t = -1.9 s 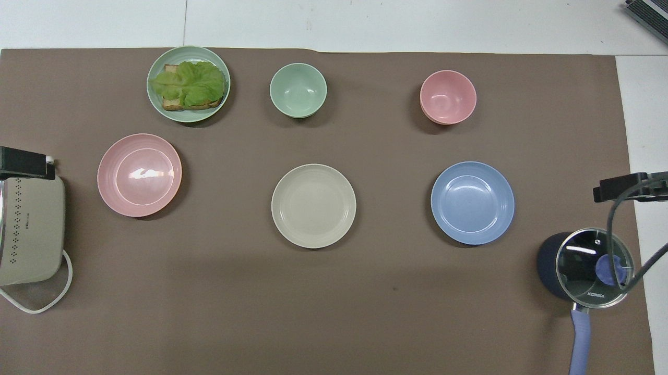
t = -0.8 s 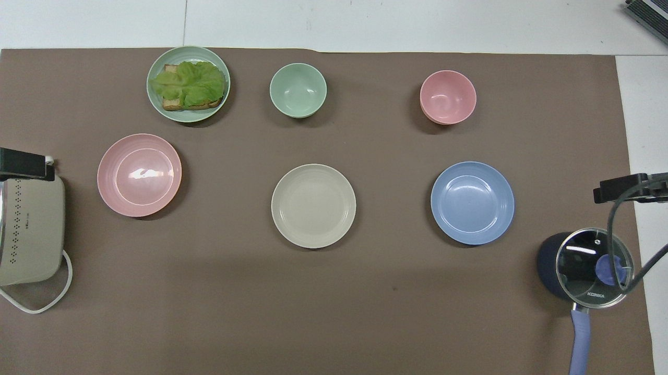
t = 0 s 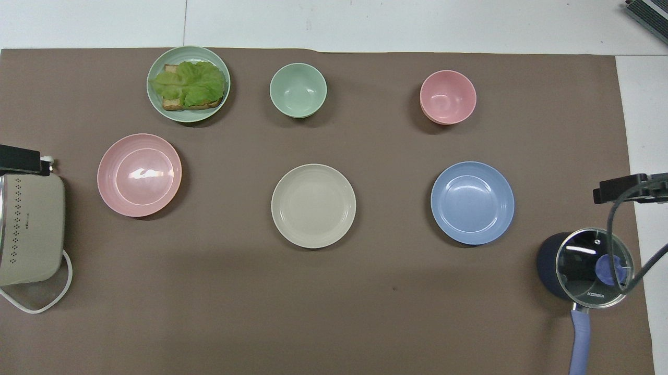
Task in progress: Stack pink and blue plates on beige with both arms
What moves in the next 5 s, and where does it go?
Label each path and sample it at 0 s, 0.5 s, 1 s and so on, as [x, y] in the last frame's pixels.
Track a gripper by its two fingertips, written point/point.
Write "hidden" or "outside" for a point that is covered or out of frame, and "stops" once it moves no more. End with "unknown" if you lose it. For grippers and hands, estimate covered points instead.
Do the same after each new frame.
pink plate: [139, 175] [139, 175] [139, 175] [139, 175] [139, 175] [139, 175] [145, 175] [152, 177] [179, 179] [231, 183] [286, 191]
robot's left gripper: [44, 165]/outside [63, 152]/[13, 157] [92, 151]/[49, 152] [109, 154]/[69, 154] [125, 165]/[88, 163] [126, 170]/[95, 169] [115, 172]/[108, 172] [116, 176]/[112, 175] [126, 177]/[123, 177] [190, 184]/[188, 184] [241, 191]/[239, 191]

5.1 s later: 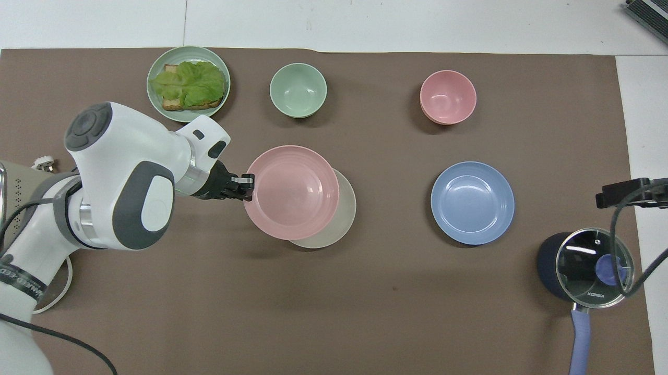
pink plate: [291, 192] [314, 203] stops
blue plate: [473, 203] [473, 203] [473, 203] [473, 203] [473, 203] [473, 203] [473, 203] [473, 203] [479, 203] [489, 209] [431, 205]
robot's left gripper: [246, 193]/[244, 193] [274, 205]/[272, 205] [277, 207]/[273, 207] [288, 198]/[255, 203] [229, 172]/[191, 176] [153, 163]/[110, 165] [107, 166]/[57, 167] [80, 186]/[23, 187] [75, 188]/[16, 190] stops
robot's right gripper: [659, 201]/[601, 201] [660, 201]/[601, 201] [659, 202]/[601, 201] [659, 202]/[600, 202] [601, 191]/[552, 192] [554, 193]/[515, 194] [531, 203]/[497, 204] [519, 206]/[502, 207] [515, 204]/[513, 204] [536, 204]/[534, 205] [478, 200]/[477, 201]

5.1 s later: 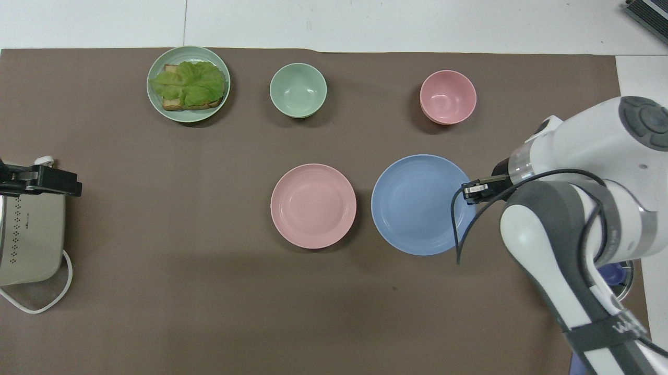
blue plate: [424, 204] [352, 196] [327, 201] [316, 207] [312, 210] [310, 208] [313, 207] [316, 205] [321, 202] [322, 203] [313, 206]
robot's right gripper: [471, 200]/[469, 200] [399, 199]/[397, 199] [364, 204]/[362, 204] [359, 210]/[357, 210] [355, 213]/[353, 213] [352, 212]/[351, 212] [354, 210]/[352, 210] [358, 204]/[356, 204] [362, 201]/[356, 201] [376, 199]/[342, 201] [386, 194]/[349, 195]

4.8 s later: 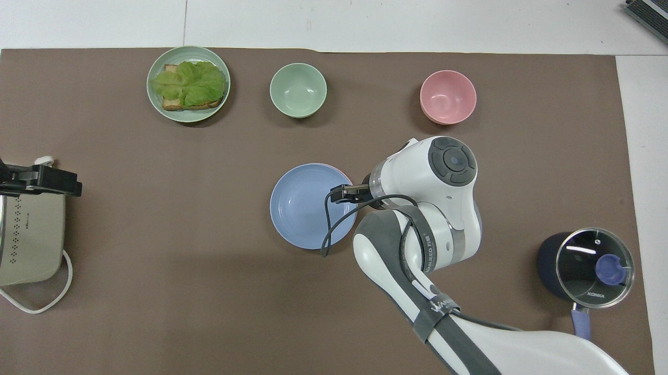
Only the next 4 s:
robot's right gripper: [376, 199]/[340, 199] [453, 172]/[410, 174] [539, 166]/[490, 162] [605, 187]/[553, 180] [649, 189]/[592, 183] outside/[611, 192] outside/[610, 201] outside/[608, 201] [667, 205]/[605, 199]

